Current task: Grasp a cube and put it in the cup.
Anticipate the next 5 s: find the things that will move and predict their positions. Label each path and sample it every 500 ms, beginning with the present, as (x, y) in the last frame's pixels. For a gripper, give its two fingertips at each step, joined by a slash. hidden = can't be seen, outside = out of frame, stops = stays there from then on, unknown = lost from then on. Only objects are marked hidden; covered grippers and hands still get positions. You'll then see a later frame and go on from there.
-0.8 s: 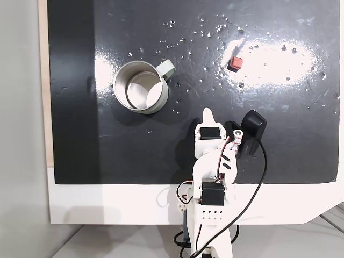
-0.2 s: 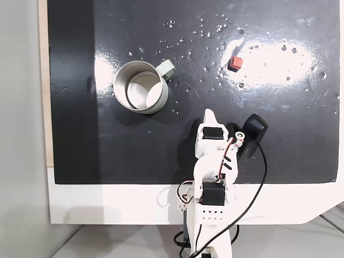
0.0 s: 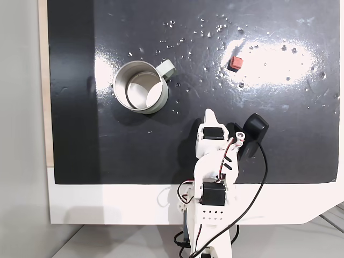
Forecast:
white robot gripper: (208, 109)/(209, 112) (214, 99)/(214, 103) (226, 84)/(226, 88) (235, 69)/(233, 80) (238, 64)/(235, 78) (241, 59)/(237, 76) (240, 58)/(236, 75) (239, 56)/(234, 73) (238, 56)/(234, 71) (240, 57)/(236, 70) (241, 58)/(238, 69)

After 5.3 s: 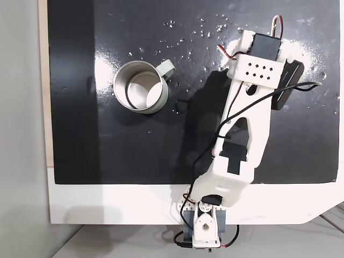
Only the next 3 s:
white robot gripper: (241, 59)/(239, 69) (255, 56)/(251, 66) (210, 53)/(210, 63) (154, 66)/(158, 75) (140, 77)/(145, 86) (136, 80)/(143, 90) (133, 78)/(143, 95)

